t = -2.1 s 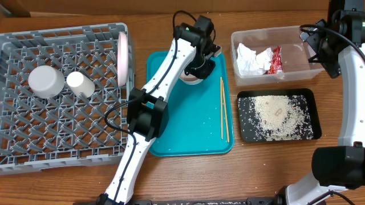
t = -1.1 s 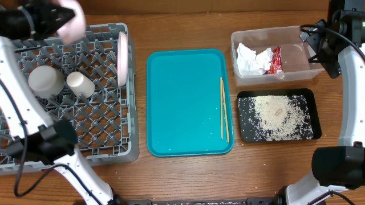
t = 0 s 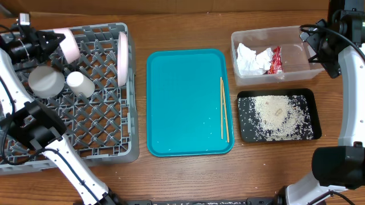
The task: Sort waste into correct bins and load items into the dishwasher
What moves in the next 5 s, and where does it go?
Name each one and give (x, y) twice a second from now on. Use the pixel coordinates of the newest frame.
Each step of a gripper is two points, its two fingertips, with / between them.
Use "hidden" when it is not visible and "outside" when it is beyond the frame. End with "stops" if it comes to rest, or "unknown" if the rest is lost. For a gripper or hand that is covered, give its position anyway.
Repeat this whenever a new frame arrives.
pink bowl: (67, 45) (64, 42) (71, 45) (73, 47) (77, 42) (76, 40) (76, 37) (78, 36) (79, 37) (79, 38) hidden
robot's left gripper: (64, 35)/(64, 35) (61, 34)/(61, 34) (73, 38)/(73, 38) (75, 40)/(75, 40) (76, 35)/(76, 35) (76, 40)/(77, 39) (76, 45)/(77, 44) (75, 46)/(77, 43) (76, 29)/(95, 25) (79, 35)/(95, 34) (81, 49)/(95, 47)

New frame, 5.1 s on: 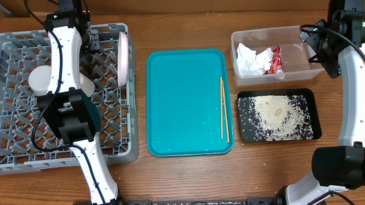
pink bowl: hidden hidden (81, 41) (79, 32) (75, 35) (71, 40) (68, 42) (66, 48) (63, 59) stops
robot's left gripper: (84, 49)/(97, 48) (90, 46)/(94, 45) (99, 38)/(99, 38) (88, 29)/(88, 29) (72, 39)/(72, 39) (74, 43)/(74, 43) (66, 46)/(66, 46) (66, 51)/(66, 51) (42, 61)/(45, 49) (45, 47)/(48, 43) (57, 48)/(57, 48)

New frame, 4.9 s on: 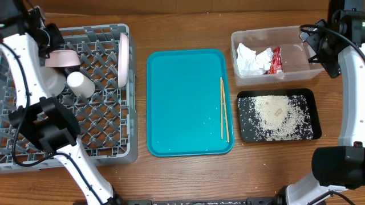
pink bowl: (63, 59) (62, 66) (61, 64) (61, 60) stops
robot's left gripper: (59, 44)/(59, 44) (63, 61)/(63, 61) (53, 57)/(55, 56) (49, 52)/(57, 46) (44, 71)/(70, 48) (45, 81)/(71, 57) (27, 91)/(51, 62) (17, 96)/(41, 67) (15, 97)/(39, 67) (16, 97)/(40, 67) (59, 69)/(78, 47)
robot's right gripper: (311, 42)/(332, 67) (311, 42)/(332, 67) (311, 42)/(332, 67) (311, 42)/(332, 67) (311, 42)/(332, 67) (311, 42)/(332, 67) (296, 41)/(315, 67) (226, 68)/(253, 81) (203, 86)/(231, 91) (209, 101)/(227, 103) (207, 104)/(232, 107)

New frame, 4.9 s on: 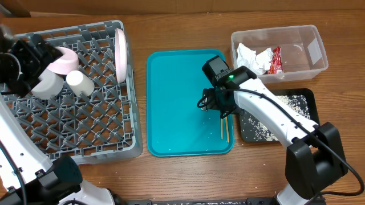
wooden chopstick: (221, 108) (221, 108) (221, 108) (221, 108) (221, 108) (221, 108) (221, 108) (221, 108) (221, 108) (217, 108) (207, 109)
robot's left gripper: (45, 78)/(65, 52) (133, 65)/(161, 60) (179, 75)/(212, 79) (193, 83)/(223, 82) (210, 98)/(229, 97) (206, 99)/(222, 98) (213, 99)/(230, 99) (210, 105)/(225, 105) (208, 106)/(222, 106) (213, 105)/(218, 105) (211, 107)/(211, 107)
robot's right gripper: (207, 106)/(232, 109) (233, 58)/(263, 69) (310, 44)/(334, 67) (313, 45)/(337, 68) stops

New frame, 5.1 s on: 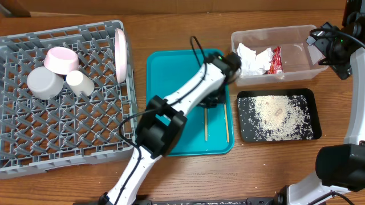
wooden chopstick: (205, 109) (153, 77) (115, 58) (101, 60) (97, 63) (109, 68) stops
robot's left gripper: (206, 107)/(206, 107) (174, 67)/(174, 67) (94, 54)/(94, 54) (87, 54)/(87, 54) (91, 58)/(96, 57) (102, 65)/(106, 63) (121, 46)/(131, 43) (196, 73)/(217, 76) (215, 92)/(224, 92) (218, 93)/(227, 93) (221, 94)/(229, 94)

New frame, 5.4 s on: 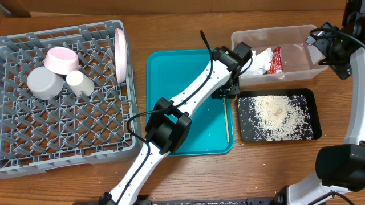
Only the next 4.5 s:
wooden chopstick: (225, 111) (224, 112) (222, 115) (209, 112) (171, 93) (121, 76) (98, 75) (108, 84) (112, 88) (112, 88)
robot's left gripper: (219, 97)/(228, 97) (218, 99)/(226, 99) (222, 102)/(222, 102) (210, 106)/(210, 106) (180, 68)/(180, 68) (118, 46)/(119, 46) (82, 53)/(82, 53) (82, 59)/(96, 55) (88, 62)/(104, 56) (80, 84)/(103, 75)

